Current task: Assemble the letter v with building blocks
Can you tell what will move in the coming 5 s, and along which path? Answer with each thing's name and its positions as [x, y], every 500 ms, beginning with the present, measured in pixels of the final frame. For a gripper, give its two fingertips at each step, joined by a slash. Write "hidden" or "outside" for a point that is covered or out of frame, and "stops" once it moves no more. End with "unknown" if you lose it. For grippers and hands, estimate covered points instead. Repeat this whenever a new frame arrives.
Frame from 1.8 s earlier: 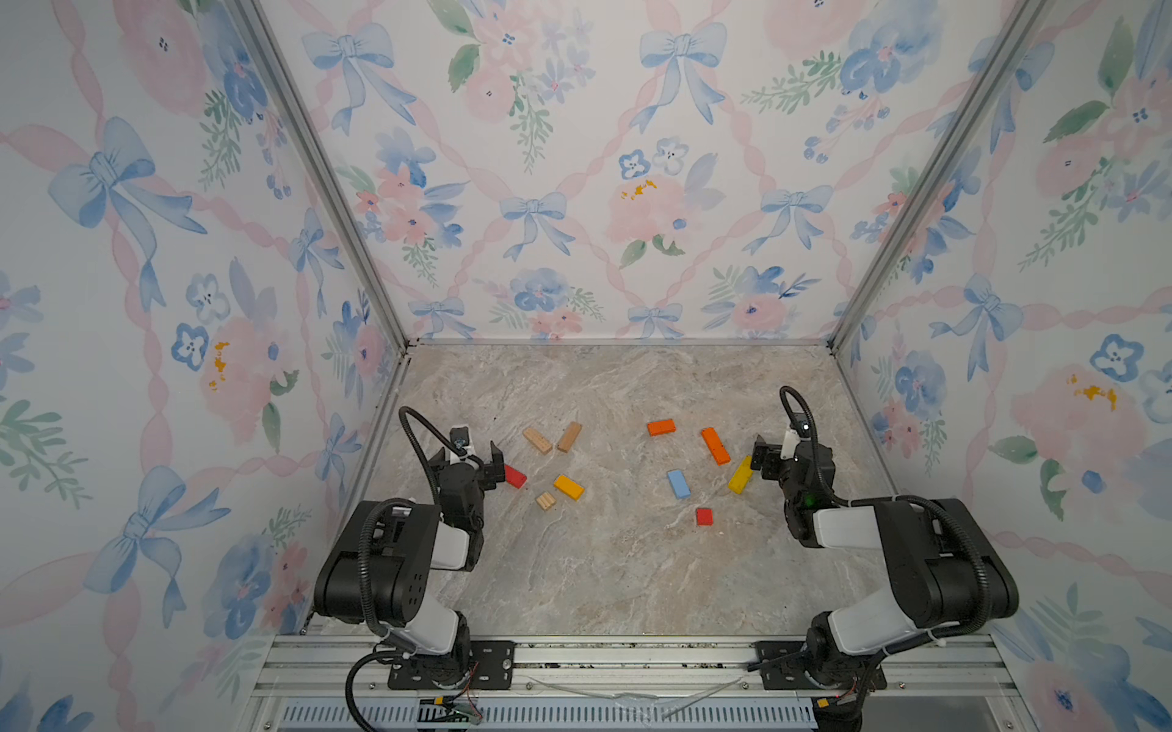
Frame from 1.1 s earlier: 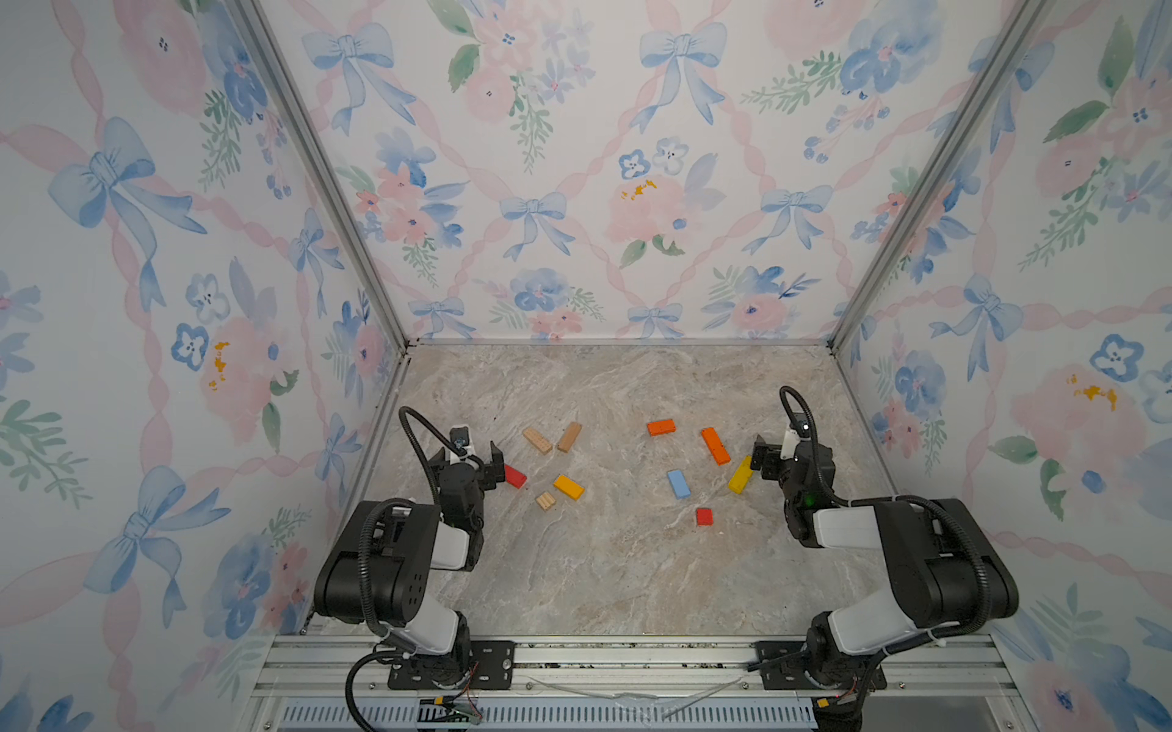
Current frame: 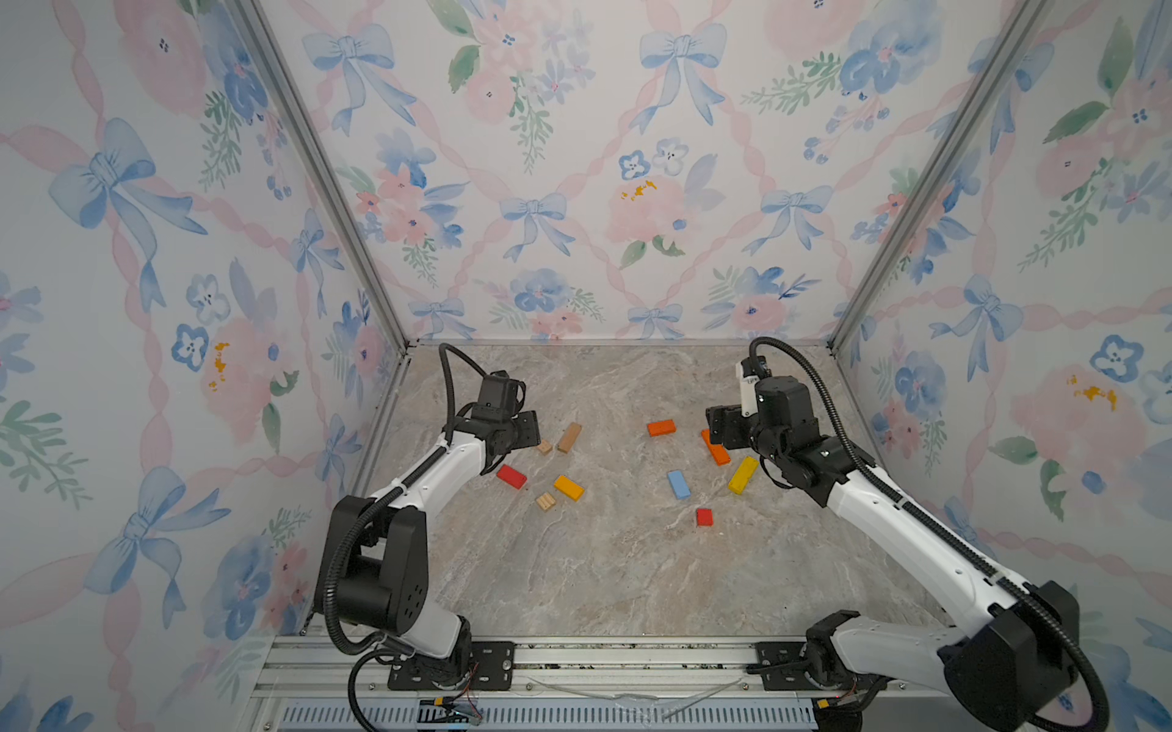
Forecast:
long plain wooden block: [537, 439] [537, 439] [537, 439] [537, 439] [537, 439] [537, 439] [537, 439] [537, 445] [509, 425] stops
robot's left gripper: [508, 432]/[535, 427] [508, 460]/[531, 450] [504, 469]/[528, 459] [510, 446]/[534, 434] [521, 446]/[544, 434] [528, 437]/[546, 428] [533, 439]/[541, 436] [531, 441]/[539, 437] [503, 418]/[510, 414] [495, 409]/[503, 404] [492, 419]/[500, 415]
robot's right gripper: [707, 412]/[749, 407] [650, 425]/[687, 418] [622, 436]/[657, 429] [612, 437]/[646, 430] [615, 443]/[649, 436] [620, 447]/[654, 440] [624, 455]/[658, 447] [625, 456]/[660, 448] [631, 458]/[665, 450] stops

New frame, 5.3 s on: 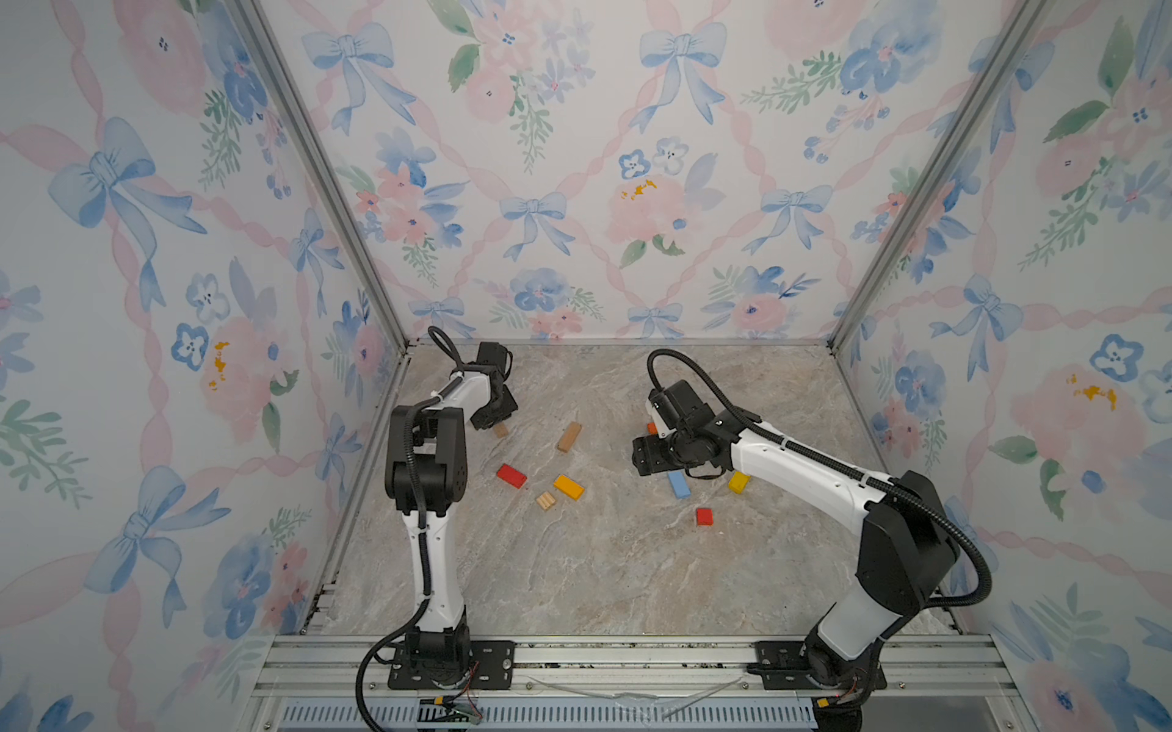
long red block: [511, 476] [511, 476] [511, 476] [511, 476] [511, 476] [511, 475] [513, 474] [511, 464] [510, 454] stops
robot's left gripper: [492, 421]/[500, 417] [485, 427]/[505, 416] [473, 382]/[498, 368] [446, 406]/[473, 400] [436, 415]/[464, 411] stops
robot's right gripper: [633, 461]/[669, 455] [632, 462]/[668, 455] [592, 445]/[626, 432] [525, 468]/[552, 447] [507, 481]/[532, 459] [505, 490]/[527, 469] [510, 482]/[523, 472] [509, 470]/[521, 463] [511, 456]/[523, 450] stops

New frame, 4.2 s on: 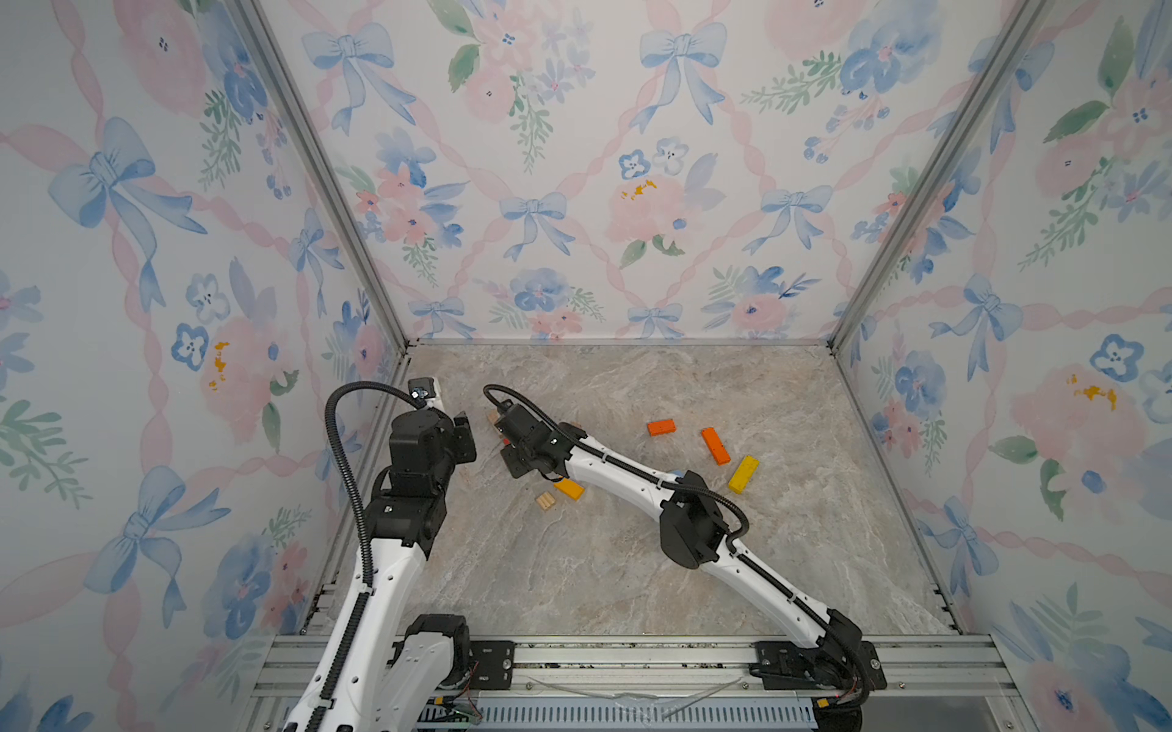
robot's left gripper: [438, 419]/[464, 415] [438, 419]/[464, 415] [438, 419]/[464, 415] [439, 420]/[465, 416] [440, 421]/[465, 417] [446, 425]/[467, 422] [470, 449]/[488, 444] [470, 461]/[484, 452] stops
robot's right gripper: [512, 454]/[524, 448] [509, 455]/[522, 448] [502, 458]/[528, 445] [496, 435]/[530, 420] [516, 445]/[516, 445] [523, 463]/[523, 463] [526, 470]/[527, 470] [525, 467]/[526, 467] [521, 464]/[522, 463] stops

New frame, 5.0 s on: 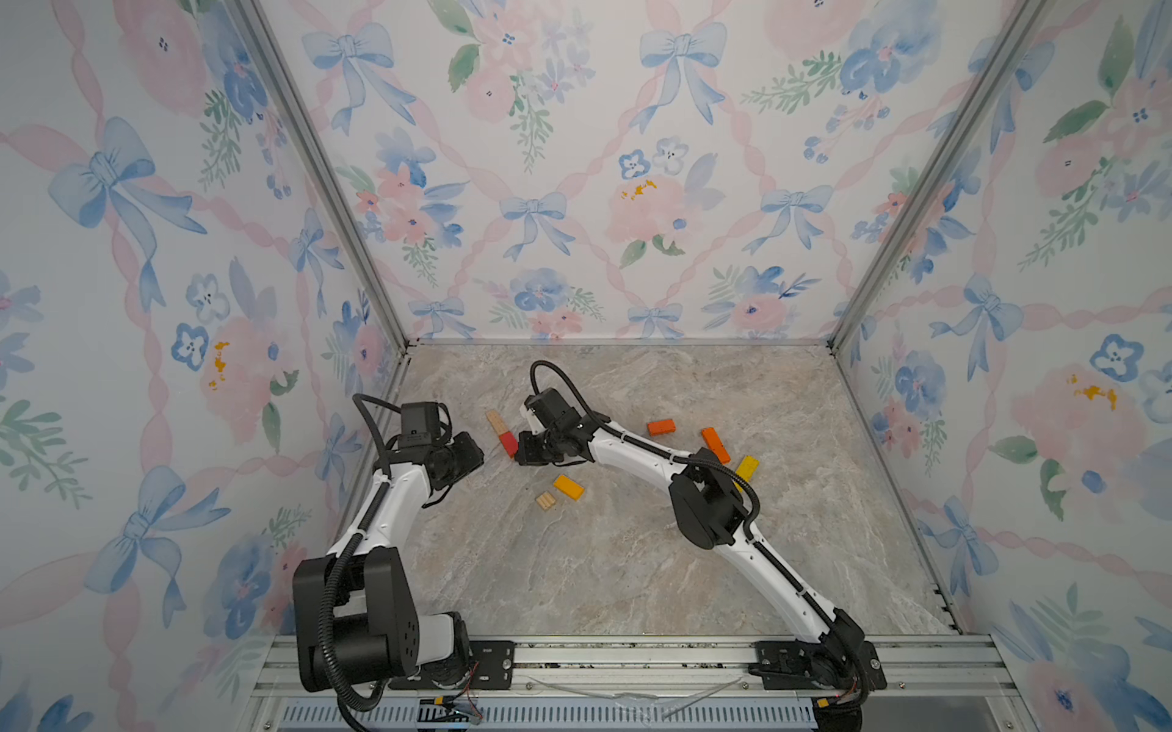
robot's left gripper: [470, 463]/[483, 454] [470, 463]/[483, 454] [470, 465]/[483, 456] [472, 462]/[484, 452] [515, 477]/[531, 468] [533, 501]/[554, 493] [534, 507]/[555, 497] [539, 503]/[559, 493] [541, 504]/[556, 497] stops
robot's right gripper: [516, 457]/[517, 457] [517, 455]/[517, 455] [519, 456]/[520, 456] [527, 442]/[527, 442] [580, 430]/[582, 430] [610, 436]/[612, 436] [621, 441]/[624, 441] stops

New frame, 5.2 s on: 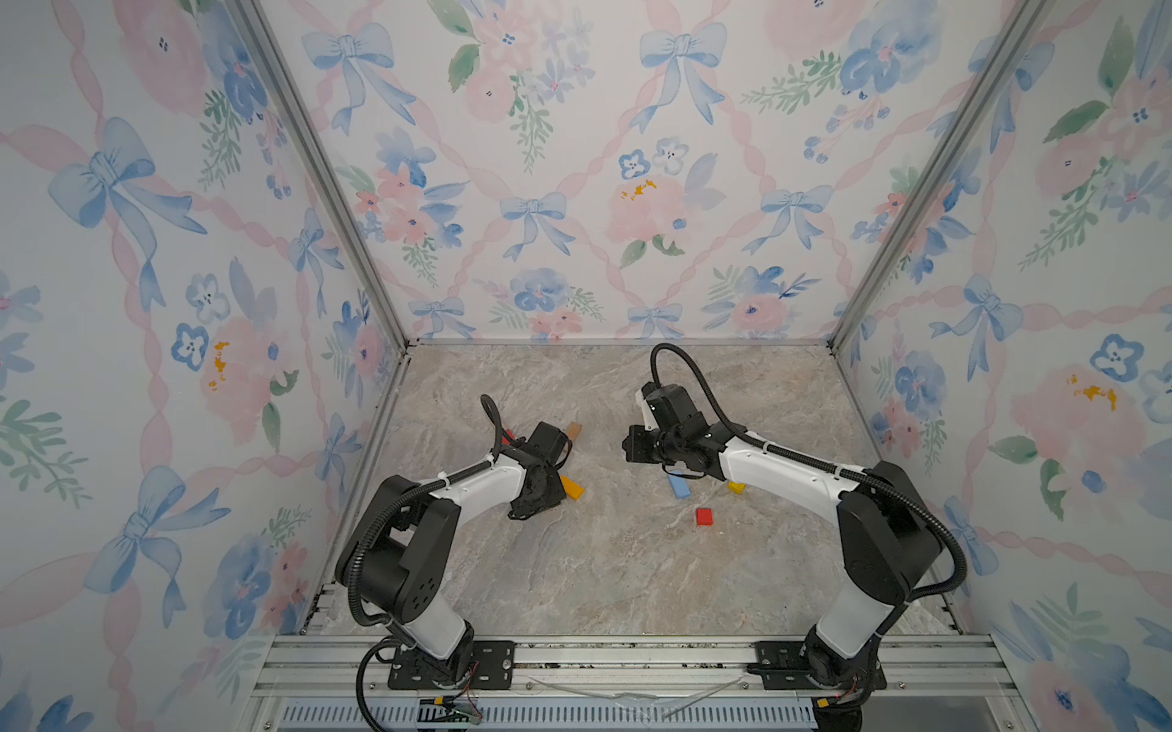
robot's left gripper: [539, 507]/[550, 502] [528, 503]/[539, 497] [519, 479]/[529, 472] [517, 472]/[527, 465] [516, 470]/[526, 463] [516, 468]/[525, 461] [514, 466]/[527, 457] [509, 465]/[531, 451] [501, 439]/[518, 429] [480, 442]/[497, 432] [488, 459]/[505, 450]
robot's right gripper: [623, 444]/[626, 445] [623, 445]/[626, 445] [622, 447]/[625, 447] [622, 447]/[625, 447] [625, 444]/[628, 445] [625, 444]/[628, 444] [629, 445]/[631, 446] [628, 447]/[632, 447] [591, 441]/[592, 441] [539, 463]/[540, 463] [531, 480]/[532, 480]

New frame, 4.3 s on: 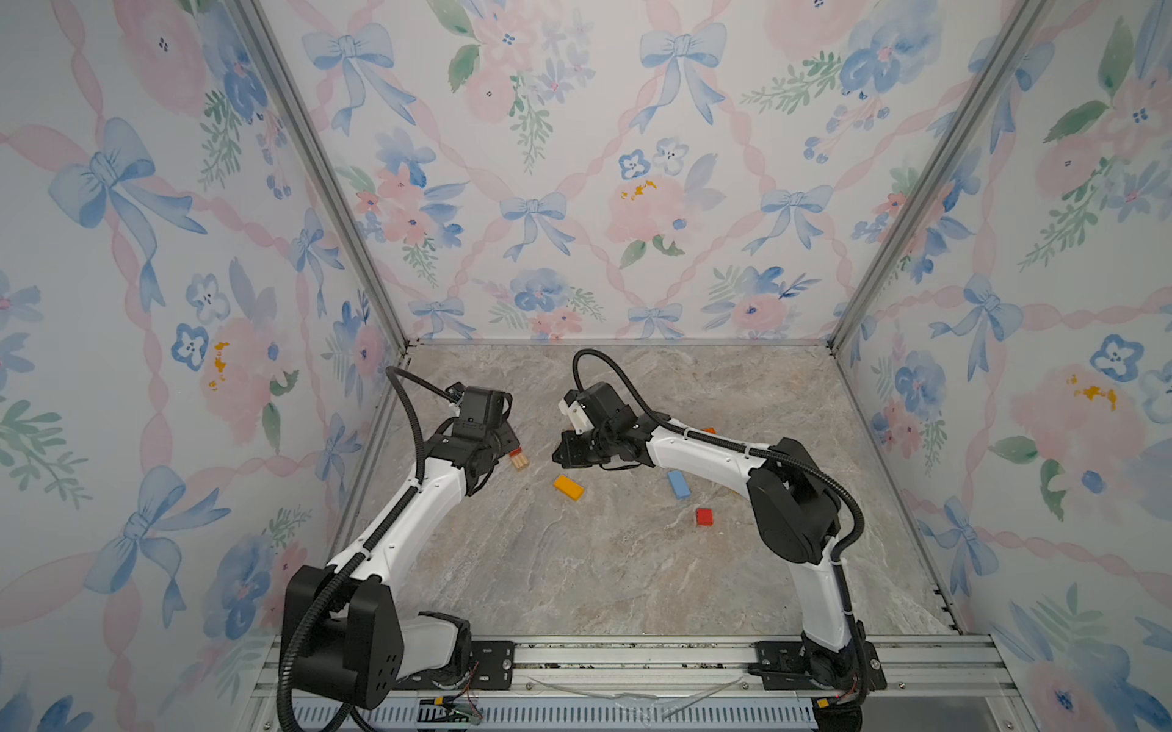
robot's left gripper: [486, 443]/[503, 433] [487, 454]/[504, 445] [484, 469]/[500, 460] [479, 474]/[495, 465] stops
robot's right gripper: [554, 457]/[555, 457] [529, 472]/[530, 472] [528, 481]/[529, 481] [523, 478]/[524, 479] [522, 477]/[522, 477] stops

